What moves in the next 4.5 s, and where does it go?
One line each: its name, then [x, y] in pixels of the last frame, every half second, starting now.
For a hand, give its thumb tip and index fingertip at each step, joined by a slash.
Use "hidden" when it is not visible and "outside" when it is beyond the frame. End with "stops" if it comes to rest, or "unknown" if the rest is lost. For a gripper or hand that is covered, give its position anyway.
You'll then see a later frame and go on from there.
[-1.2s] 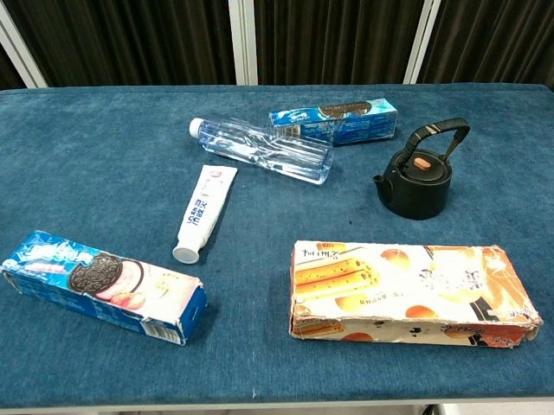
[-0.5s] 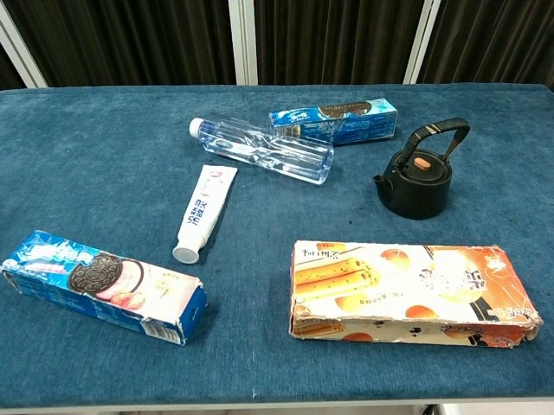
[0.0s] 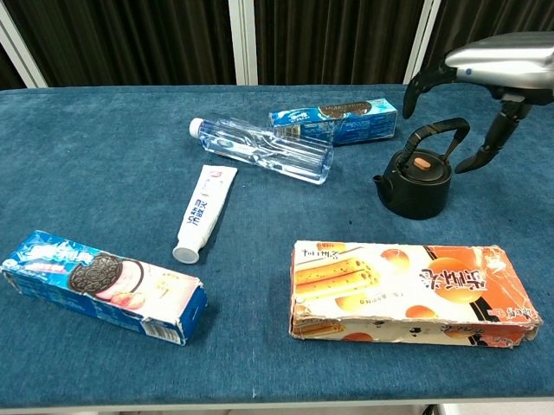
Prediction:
black teapot with handle: [418, 176] [418, 176] [417, 178] [415, 181] [415, 184] [423, 179] [443, 148] [456, 151] [450, 148] [430, 151]
five-fingered robot hand: [456, 171]/[407, 117] [454, 187]/[424, 149] [454, 200]/[448, 168] [451, 216]/[459, 179] [440, 216]/[464, 172] [424, 187]/[463, 142] [426, 129]/[485, 97] [435, 108]/[500, 96] [422, 115]/[489, 98] [391, 135]/[450, 110]

